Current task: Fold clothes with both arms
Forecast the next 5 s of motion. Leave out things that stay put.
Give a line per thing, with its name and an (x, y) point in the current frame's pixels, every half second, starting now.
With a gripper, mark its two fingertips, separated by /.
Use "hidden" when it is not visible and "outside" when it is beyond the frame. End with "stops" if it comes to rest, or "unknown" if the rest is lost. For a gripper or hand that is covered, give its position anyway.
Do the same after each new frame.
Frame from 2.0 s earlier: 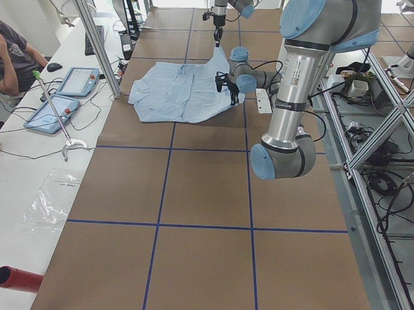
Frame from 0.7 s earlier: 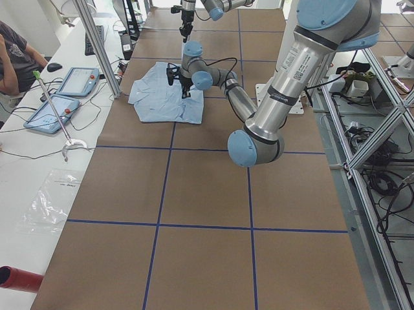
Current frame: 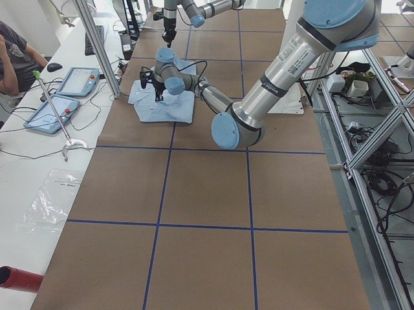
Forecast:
light blue shirt: (165, 92) (165, 92) (164, 92) (164, 93) (164, 93) (164, 94) (164, 94) (164, 94) (164, 94) (164, 94) (174, 88)
robot's left gripper: (158, 101)/(158, 101) (151, 107)/(151, 107) (149, 112)/(149, 112) (149, 112)/(149, 112) (149, 111)/(149, 109) (150, 113)/(148, 101) stops
robot's right gripper: (170, 48)/(170, 48) (165, 49)/(165, 49) (163, 48)/(164, 48) (161, 48)/(161, 48) (160, 51)/(163, 48) (166, 52)/(172, 47) (184, 60)/(188, 55) (189, 66)/(192, 60) (190, 66)/(192, 62) stops

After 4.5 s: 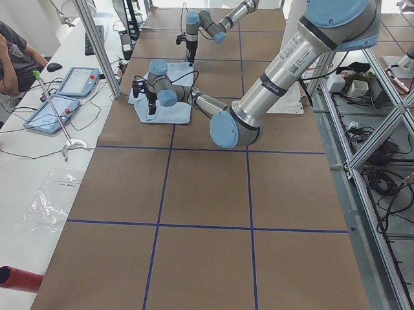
light blue shirt: (164, 94) (174, 88) (184, 82) (196, 79) (209, 77) (215, 76) stops
robot's left gripper: (151, 114)/(149, 101) (151, 114)/(149, 101) (152, 114)/(151, 100) (155, 111)/(154, 97) (156, 110)/(155, 96) (167, 107)/(166, 93) (186, 103)/(185, 90) (201, 102)/(199, 89) (206, 107)/(204, 96) (206, 107)/(204, 98) (205, 107)/(204, 100)
robot's right gripper: (191, 67)/(193, 64) (193, 65)/(193, 65) (211, 53)/(211, 53) (235, 48)/(235, 48) (257, 53)/(257, 53) (247, 56)/(245, 54) (218, 48)/(218, 47) (206, 46)/(207, 45) stops

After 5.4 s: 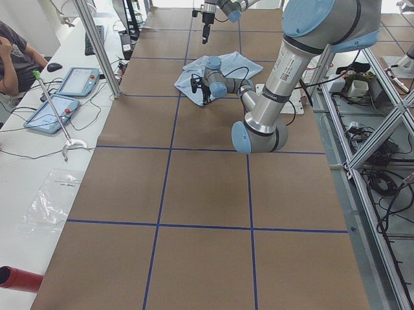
light blue shirt: (215, 76) (213, 78) (210, 80) (202, 84) (195, 87) (191, 89) stops
robot's left gripper: (205, 105)/(204, 101) (202, 102)/(202, 102) (186, 105)/(186, 105) (163, 105)/(163, 104) (150, 104)/(150, 104) (148, 102)/(148, 102) (146, 107)/(147, 95) (157, 113)/(158, 99) (163, 112)/(165, 97) stops
robot's right gripper: (204, 45)/(206, 43) (204, 44)/(206, 43) (203, 44)/(205, 43) (204, 44)/(205, 42) (204, 44)/(206, 42) (204, 44)/(206, 43) (204, 47)/(206, 44) (207, 59)/(209, 55) (217, 74)/(217, 67) (224, 81)/(221, 71) (225, 84)/(222, 74)

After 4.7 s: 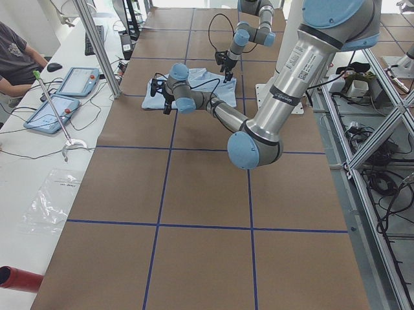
robot's right gripper: (224, 83)/(221, 73) (226, 84)/(222, 74) (227, 85)/(223, 74) (227, 84)/(222, 74) (225, 81)/(220, 71) (222, 72)/(218, 62) (219, 67)/(215, 58) (211, 76)/(207, 66) (206, 83)/(201, 73) stops

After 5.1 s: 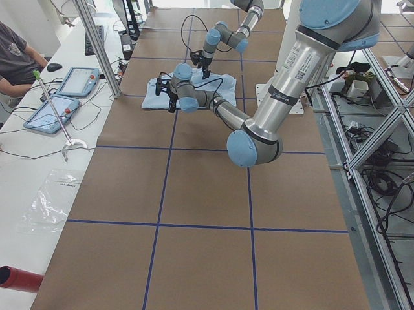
robot's left gripper: (170, 111)/(172, 97) (171, 110)/(173, 95) (172, 108)/(174, 94) (192, 102)/(191, 88) (219, 104)/(216, 91) (235, 109)/(230, 97) (238, 109)/(234, 99) (236, 108)/(232, 100) (235, 108)/(232, 100) stops
robot's right gripper: (204, 80)/(199, 70) (200, 70)/(195, 60) (198, 63)/(193, 54) (203, 59)/(199, 51) (209, 57)/(206, 50) (213, 59)/(212, 52) stops

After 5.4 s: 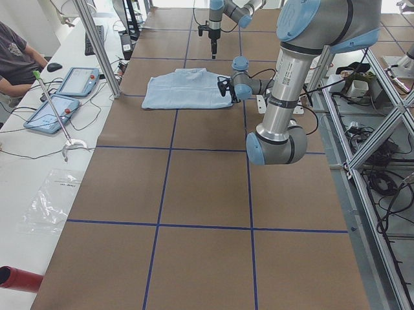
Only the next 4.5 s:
robot's right gripper: (214, 59)/(213, 53) (216, 65)/(219, 59) (223, 77)/(230, 71) (228, 81)/(235, 75) (229, 83)/(237, 77) stops

